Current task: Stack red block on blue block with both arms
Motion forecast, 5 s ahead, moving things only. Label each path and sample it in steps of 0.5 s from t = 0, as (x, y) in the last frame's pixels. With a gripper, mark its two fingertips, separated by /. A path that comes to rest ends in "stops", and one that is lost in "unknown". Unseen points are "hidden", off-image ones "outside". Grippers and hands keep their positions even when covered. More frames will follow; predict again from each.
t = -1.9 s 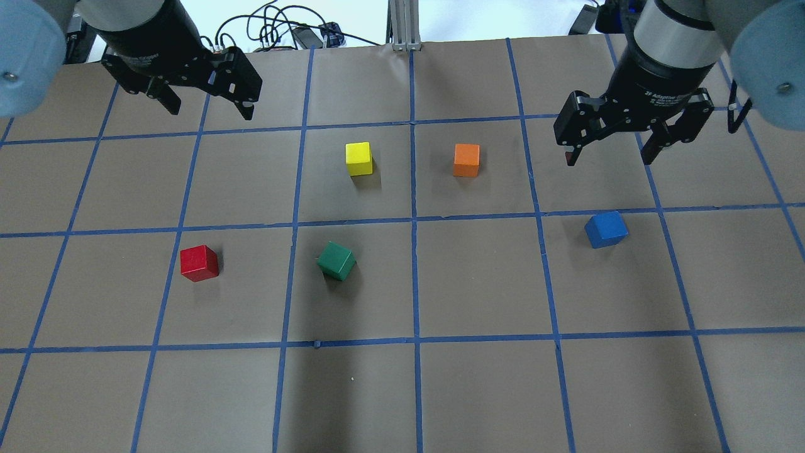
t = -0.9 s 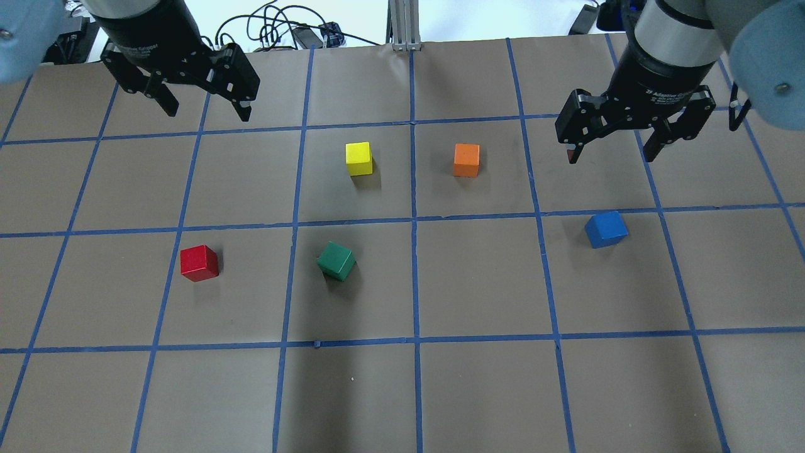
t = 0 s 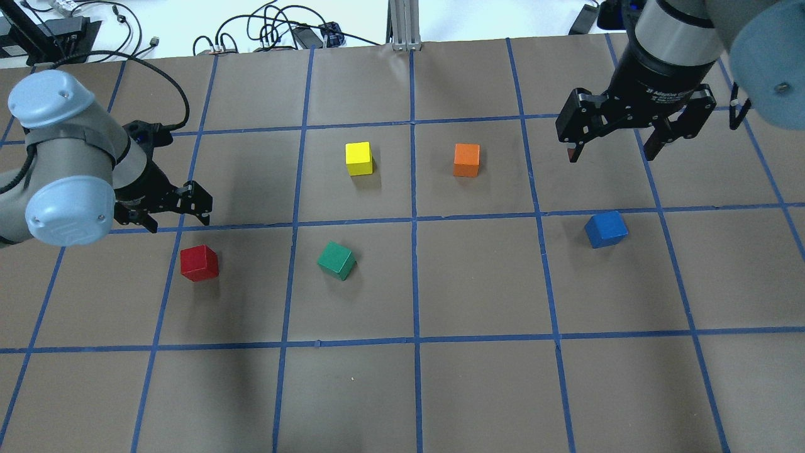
red block: (199, 263) (199, 263) (207, 259) (273, 221) (347, 189) (387, 210) (412, 224) stops
robot's left gripper: (157, 225)/(205, 218) (175, 253)/(219, 247) (192, 255)/(219, 252) (234, 200)/(260, 202) (343, 182)/(370, 187) (406, 206)/(431, 214) (397, 214)/(421, 221) (373, 191)/(417, 197) (293, 121)/(345, 124) (214, 89)/(272, 97) (191, 101)/(254, 109)
robot's right gripper: (573, 157)/(643, 156) (573, 157)/(643, 156) (574, 157)/(643, 156) (574, 157)/(644, 155) (574, 157)/(644, 156) (574, 157)/(644, 156) (573, 158)/(643, 157) (573, 157)/(642, 156) (572, 159)/(640, 158) (539, 153)/(602, 154) (457, 154)/(512, 157)

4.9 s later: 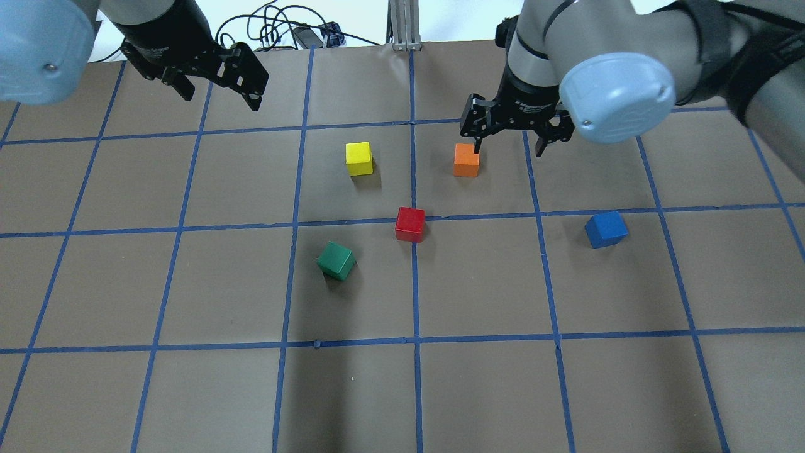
red block: (410, 224) (410, 224) (410, 224) (410, 224) (410, 224) (416, 214) (459, 184) (565, 164) (615, 178) (619, 195) (612, 208)
robot's left gripper: (194, 96)/(256, 104) (187, 114)/(251, 118) stops
robot's right gripper: (480, 149)/(536, 152) (420, 172)/(470, 175) (396, 198)/(442, 203) (391, 213)/(435, 220) (392, 221)/(432, 227) (399, 219)/(425, 223) (440, 180)/(467, 187) (548, 162)/(580, 165) (604, 182)/(635, 181) (599, 202)/(627, 200) (594, 212)/(621, 209)

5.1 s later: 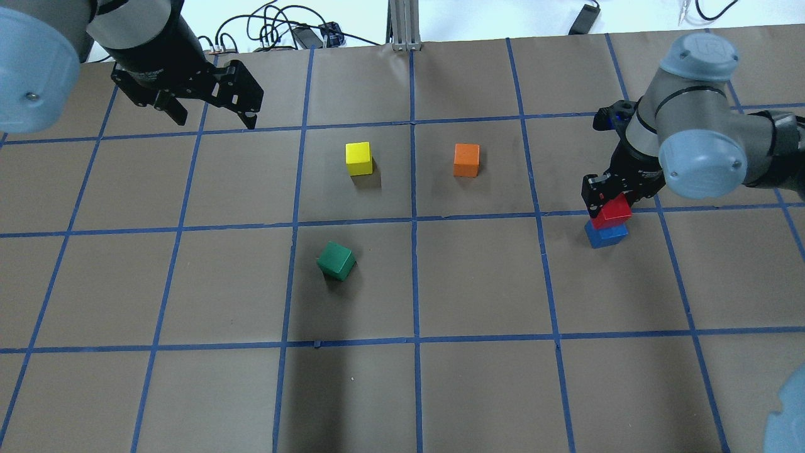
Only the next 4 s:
robot's right gripper: (594, 213)/(621, 209) (599, 217)/(626, 211) (599, 215)/(626, 210) (597, 216)/(628, 210) (594, 212)/(639, 203) (608, 196)/(659, 187) (609, 176)/(671, 175) (556, 172)/(622, 174) (553, 176)/(621, 178)

